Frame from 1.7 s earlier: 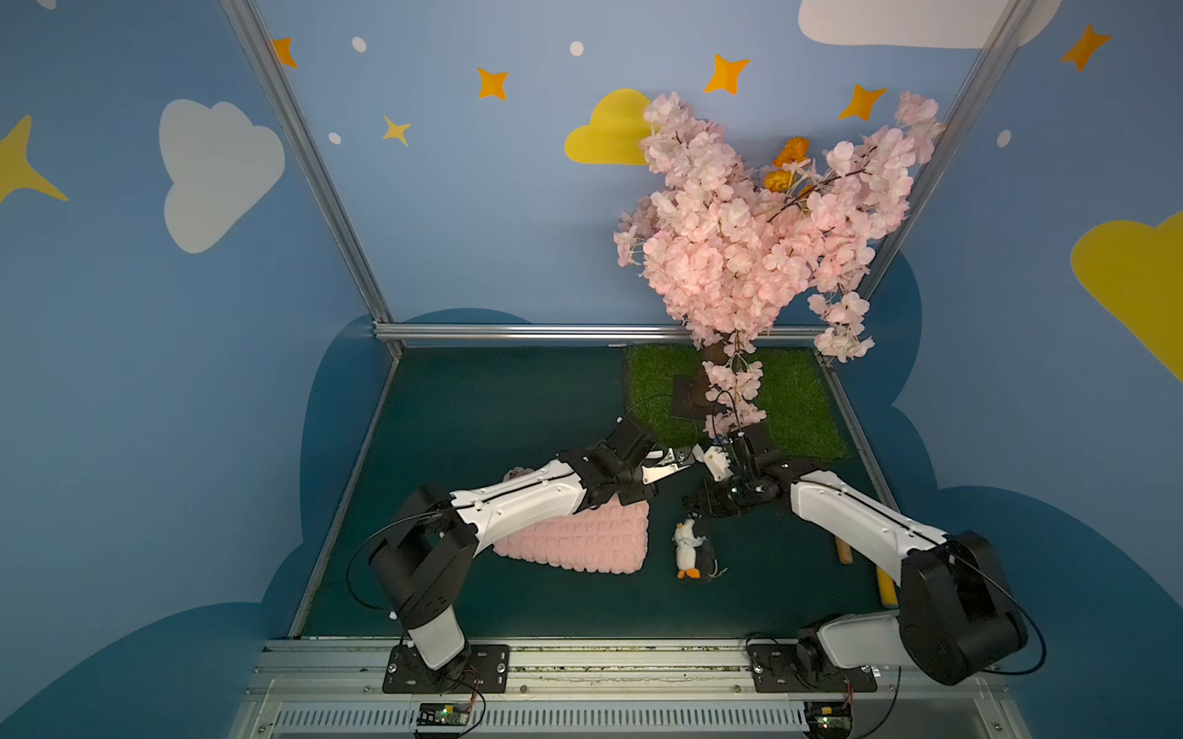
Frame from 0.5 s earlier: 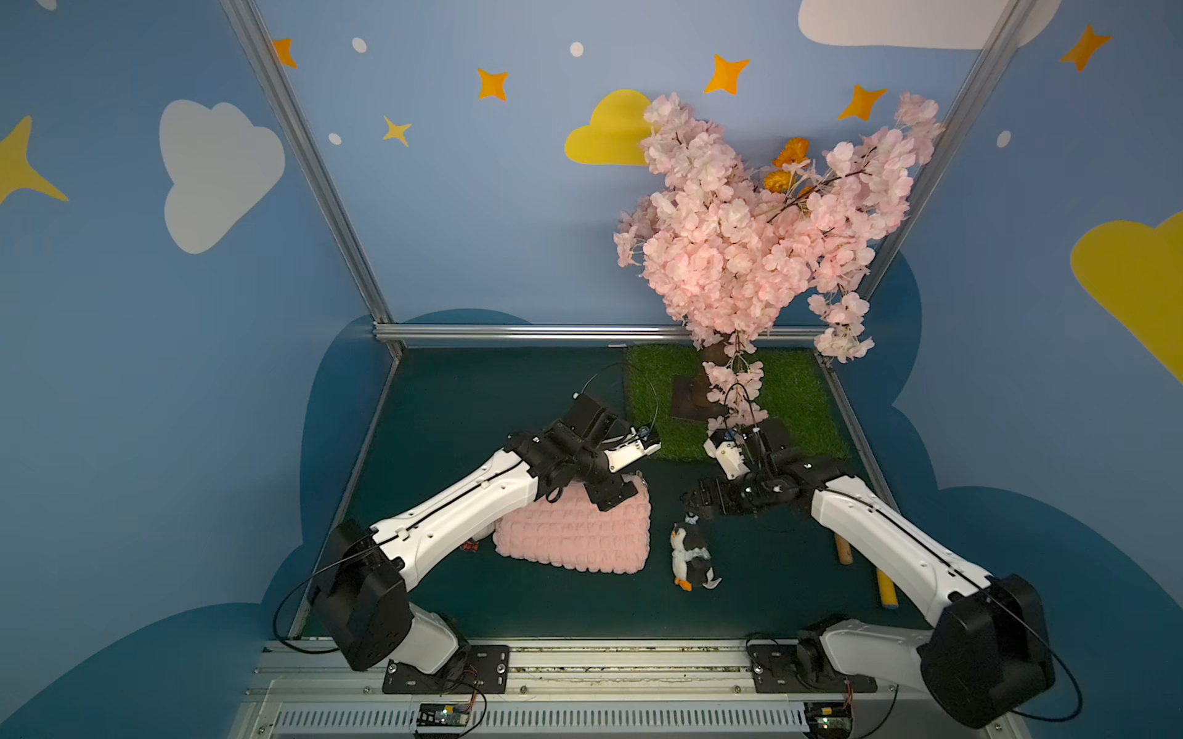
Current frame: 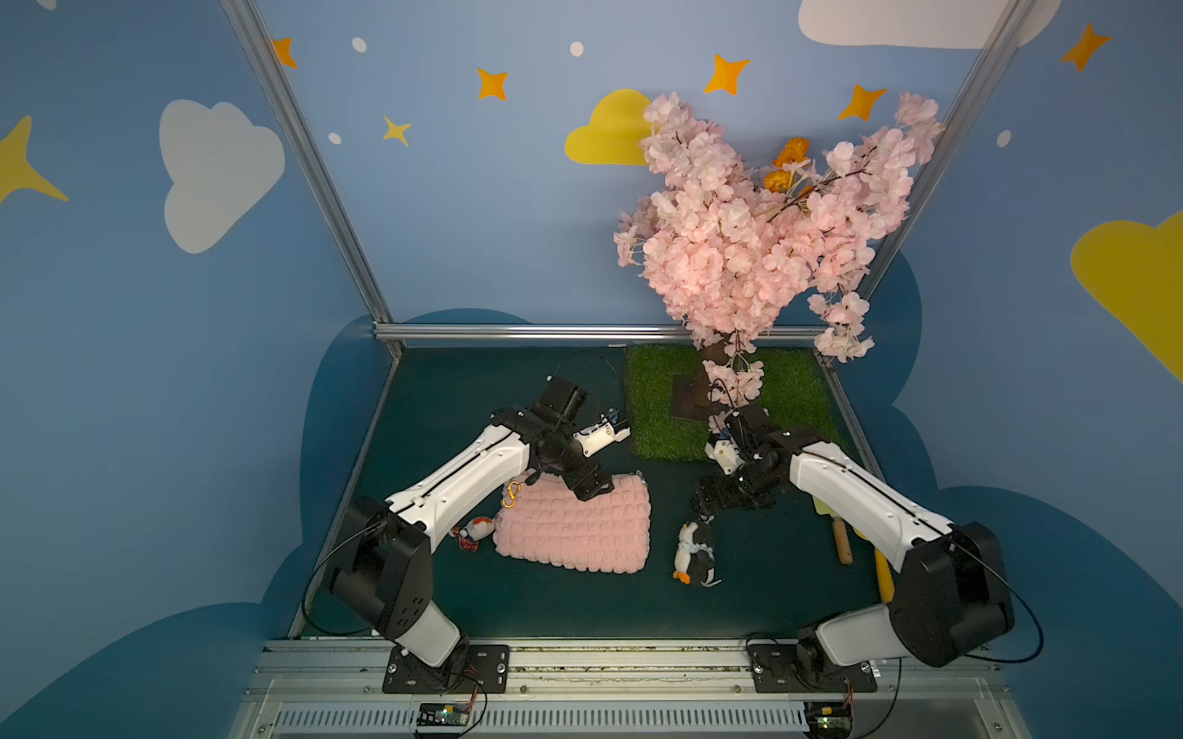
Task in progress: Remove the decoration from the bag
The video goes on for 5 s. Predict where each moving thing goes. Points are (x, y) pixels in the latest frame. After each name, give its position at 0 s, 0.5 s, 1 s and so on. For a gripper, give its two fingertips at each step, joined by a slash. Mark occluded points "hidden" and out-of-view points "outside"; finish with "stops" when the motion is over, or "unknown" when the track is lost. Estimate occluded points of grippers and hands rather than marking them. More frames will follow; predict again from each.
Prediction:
robot's left gripper: (590, 455)/(610, 487) (607, 460)/(627, 492) (628, 469)/(656, 495) (630, 513)/(659, 529) (658, 509)/(683, 522) (678, 501)/(687, 506) (674, 498)/(675, 498) (685, 505)/(698, 513) (659, 499)/(684, 516) (544, 463)/(577, 480) (486, 459)/(525, 465)
robot's right gripper: (696, 509)/(736, 504) (680, 519)/(719, 517) (682, 518)/(713, 518) (676, 500)/(696, 505) (674, 494)/(692, 502) (673, 493)/(690, 502) (674, 495)/(693, 506) (696, 494)/(725, 508) (690, 497)/(724, 503) (624, 491)/(654, 471) (576, 484)/(593, 455)

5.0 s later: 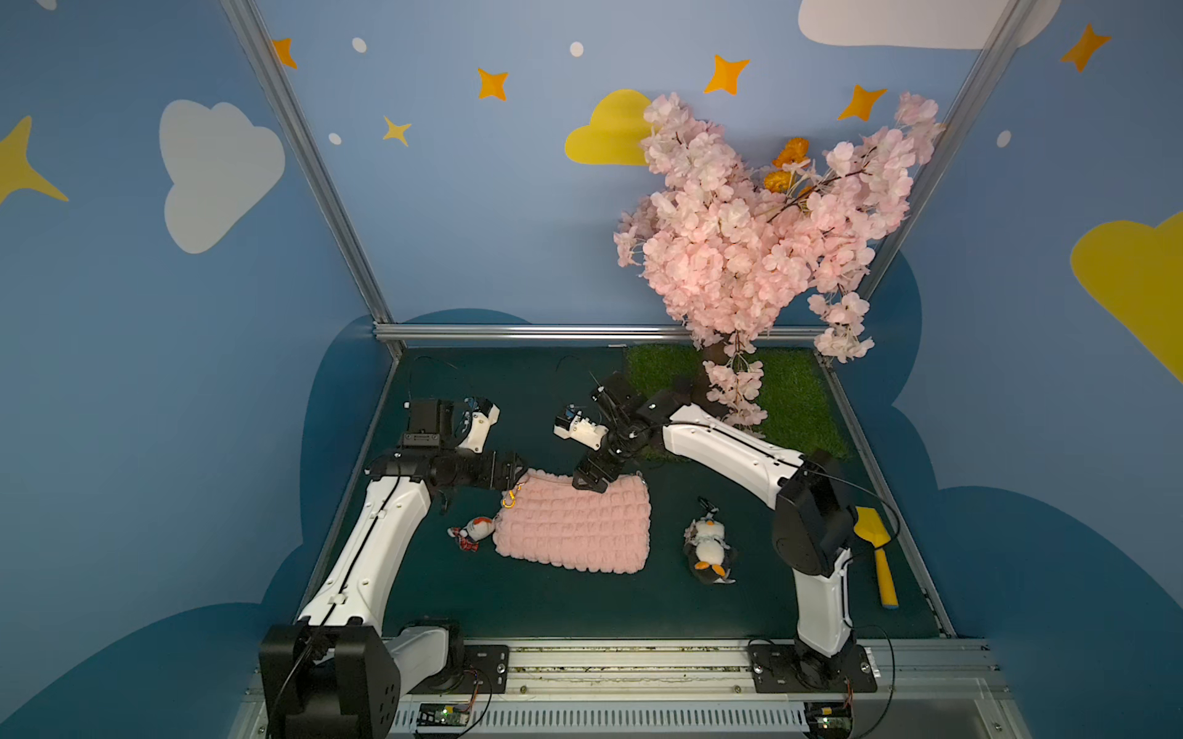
pink quilted bag: (573, 521) (573, 521) (580, 514) (593, 498) (606, 492) (613, 495) stops
red and white kitty charm: (475, 534) (475, 534) (483, 531) (501, 526) (514, 523) (518, 523) (522, 528) (526, 533) (529, 530) (531, 532) (543, 535)
robot's left gripper: (485, 462)/(525, 467) (487, 473)/(526, 475) (489, 478)/(527, 478) (503, 485)/(540, 497) (520, 492)/(549, 502) (536, 484)/(552, 490) (543, 489)/(551, 492) (539, 500)/(546, 502) (543, 491)/(553, 495) (541, 489)/(551, 494) (552, 487)/(558, 490)
robot's right gripper: (575, 486)/(592, 457) (566, 499)/(574, 477) (565, 494)/(565, 493) (578, 474)/(578, 473) (595, 479)/(595, 478) (600, 478)/(601, 477) stops

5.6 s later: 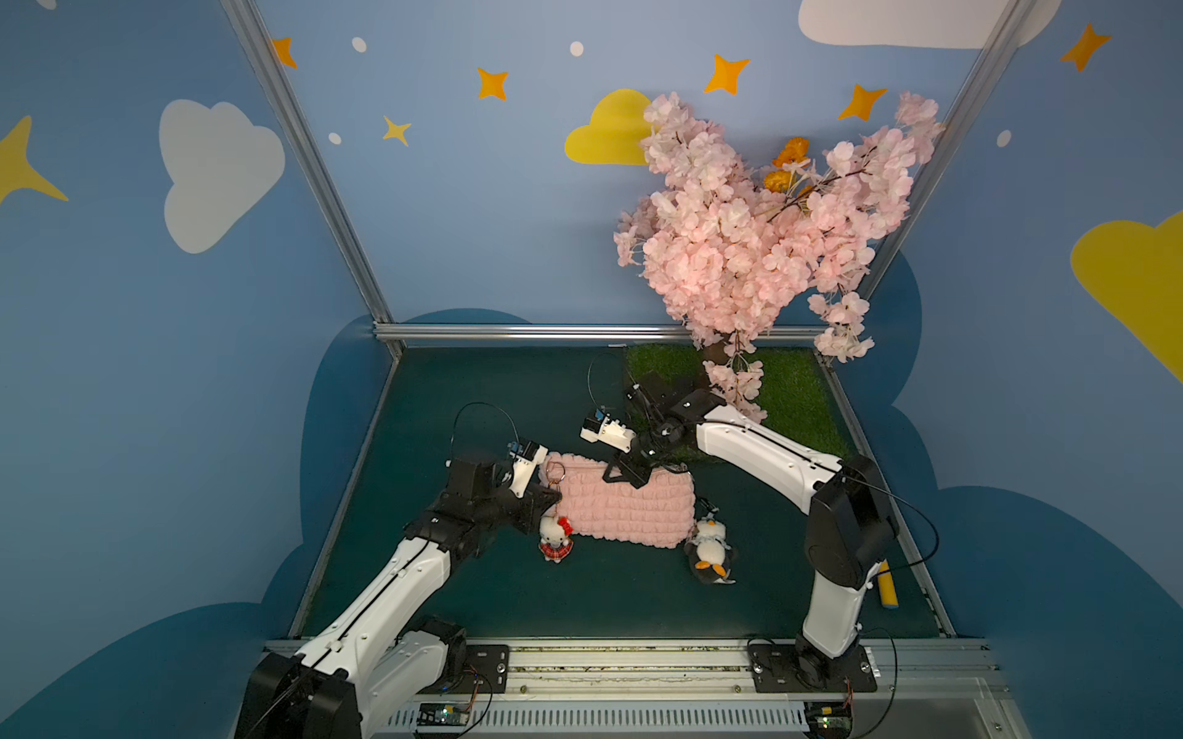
pink quilted bag: (619, 501) (623, 510) (621, 510) (621, 512) (620, 514) (620, 516) (619, 518) stops
robot's left gripper: (557, 495)/(558, 496) (566, 506)/(567, 507) (556, 498)/(557, 499) (553, 497)/(553, 498) (550, 497)/(551, 498) (550, 496)/(551, 497) (549, 498)/(549, 499) (544, 497)/(545, 500) (531, 487)/(545, 503) (515, 492)/(543, 507) (524, 505)/(548, 524)
robot's right gripper: (605, 480)/(606, 479) (610, 494)/(615, 479) (588, 486)/(591, 467) (575, 482)/(577, 464) (565, 492)/(566, 476) (558, 487)/(559, 473) (557, 481)/(557, 480) (558, 486)/(558, 486) stops

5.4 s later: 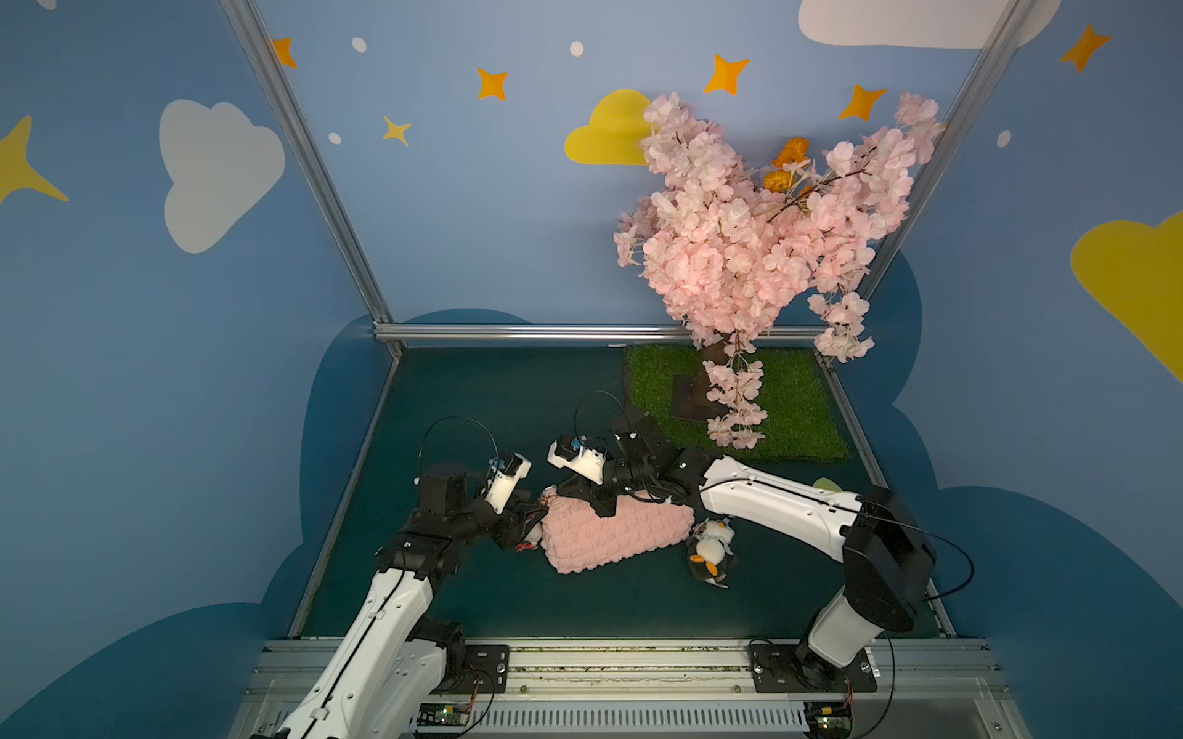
robot's left gripper: (530, 495)/(546, 510) (540, 498)/(549, 508) (545, 504)/(552, 513) (544, 502)/(549, 507) (547, 501)/(551, 505) (543, 498)/(550, 507) (544, 498)/(553, 508) (552, 493)/(560, 504) (561, 497)/(566, 505) stops

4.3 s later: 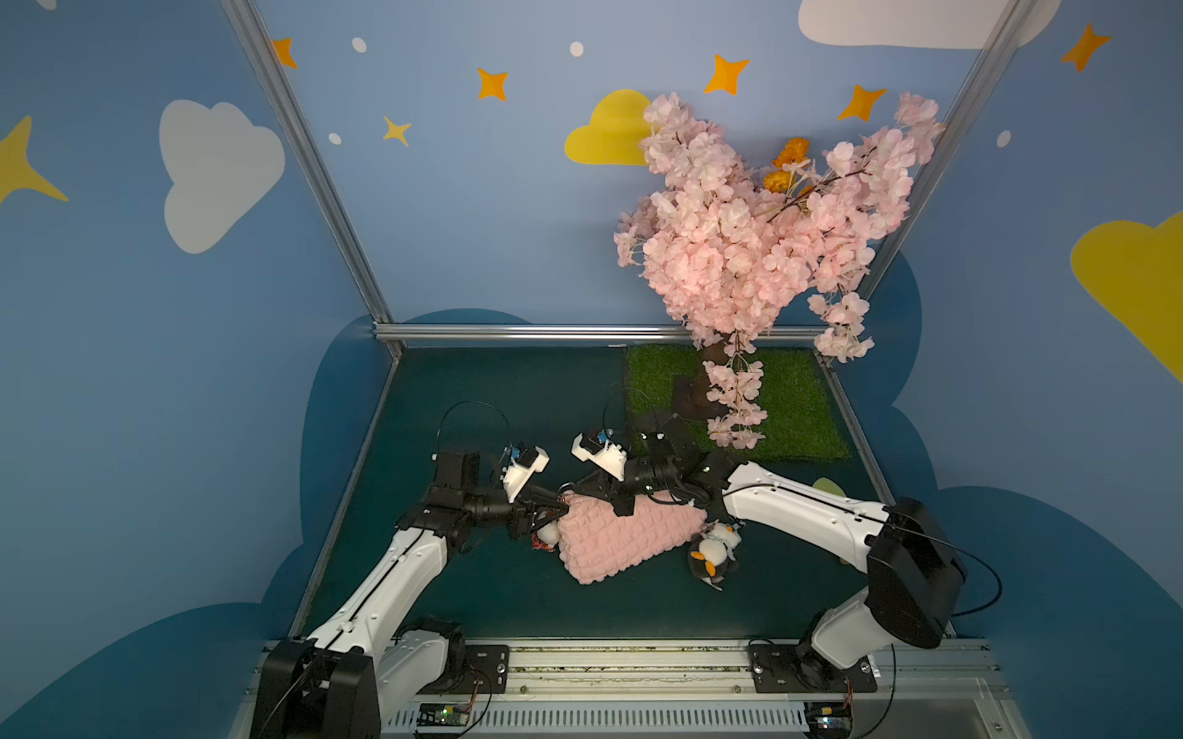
pink quilted bag: (625, 530) (626, 530) (627, 530) (627, 527) (627, 527) (626, 527) (622, 533) (629, 524) (634, 515) stops
red and white kitty charm: (545, 534) (547, 534) (547, 532) (547, 522) (547, 515) (548, 512) (552, 508) (547, 505) (547, 513) (553, 500) (553, 495)
robot's left gripper: (562, 499)/(567, 509) (564, 501)/(568, 508) (565, 501)/(567, 506) (562, 489)/(564, 492) (561, 483)/(563, 484) (563, 481)/(563, 482) (564, 475)/(565, 475) (555, 477)/(556, 477) (562, 493)/(563, 494) (550, 491)/(551, 491) (550, 494)/(553, 494)
robot's right gripper: (576, 488)/(576, 488) (579, 484)/(579, 484) (581, 485)/(581, 485) (583, 484)/(583, 484) (583, 491)/(583, 491) (581, 497)/(581, 496) (573, 514)/(573, 514) (585, 480)/(586, 480) (593, 470)/(593, 470) stops

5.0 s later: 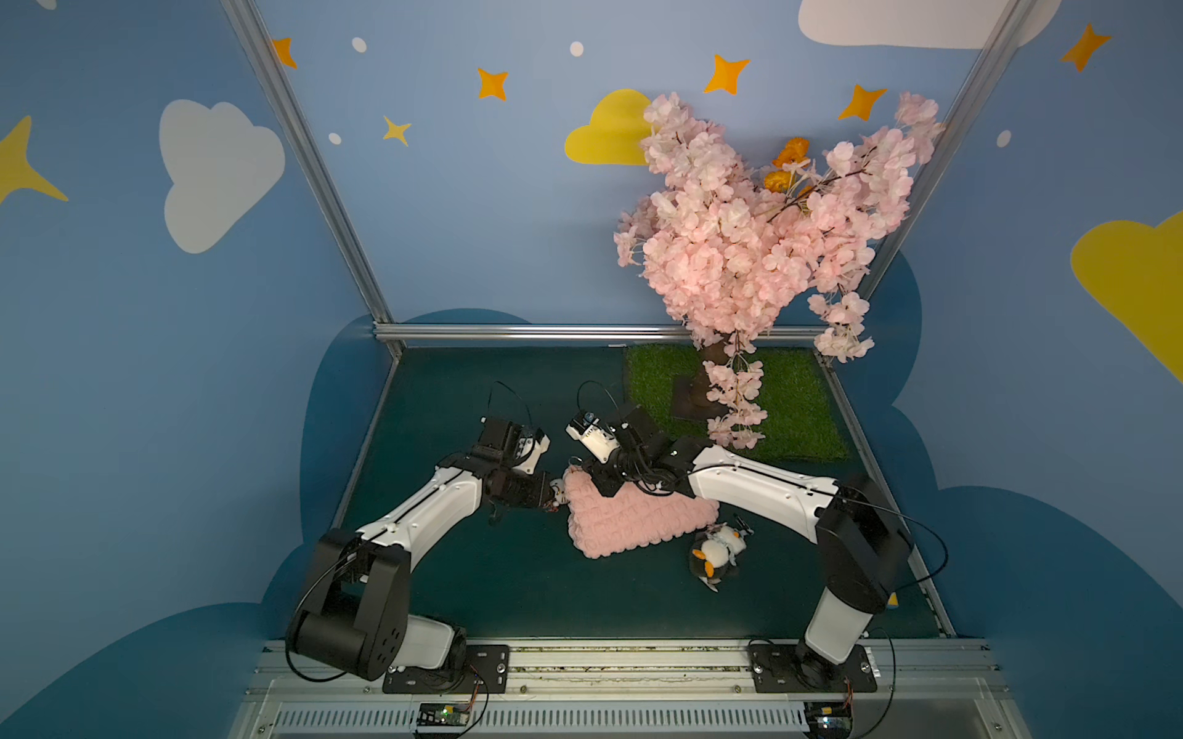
pink quilted bag: (636, 508) (636, 508) (636, 508) (636, 508) (636, 508) (636, 508) (636, 507) (642, 502) (652, 493) stops
robot's left gripper: (550, 494)/(552, 494) (553, 490)/(556, 490) (558, 487)/(562, 488) (556, 488)/(561, 488) (547, 484)/(557, 484) (537, 486)/(552, 486) (552, 474)/(567, 475) (580, 473)/(586, 474) (591, 457)/(593, 457) (565, 447)/(589, 449) (523, 485)/(561, 483)
robot's right gripper: (584, 468)/(584, 468) (573, 476)/(581, 468) (563, 478)/(571, 472) (559, 478)/(563, 475) (564, 484)/(567, 482) (575, 466)/(586, 457) (616, 492)/(634, 473) (630, 486)/(649, 466) (633, 483)/(654, 465) (642, 478)/(671, 454) (702, 479)/(744, 462)

